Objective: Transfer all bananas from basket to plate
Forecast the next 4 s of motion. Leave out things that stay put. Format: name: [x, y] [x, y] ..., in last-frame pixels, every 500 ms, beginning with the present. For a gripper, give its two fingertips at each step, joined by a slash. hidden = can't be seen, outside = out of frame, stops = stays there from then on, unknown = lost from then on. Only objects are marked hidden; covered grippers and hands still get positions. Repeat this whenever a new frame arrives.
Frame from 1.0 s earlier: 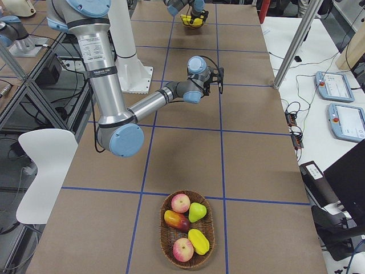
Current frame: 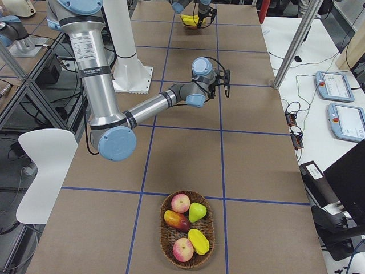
robot's left gripper: [202, 17]/[199, 27] [211, 10]/[207, 19] [217, 4]/[213, 11] outside/[219, 2] outside outside outside stops
robot's right gripper: [216, 80]/[215, 96] [222, 102]/[222, 119] [227, 122]/[229, 139] [228, 139]/[233, 157] [228, 138]/[232, 157] [228, 138]/[232, 156] [227, 138]/[231, 157] [224, 141]/[227, 160] [215, 145]/[217, 164]

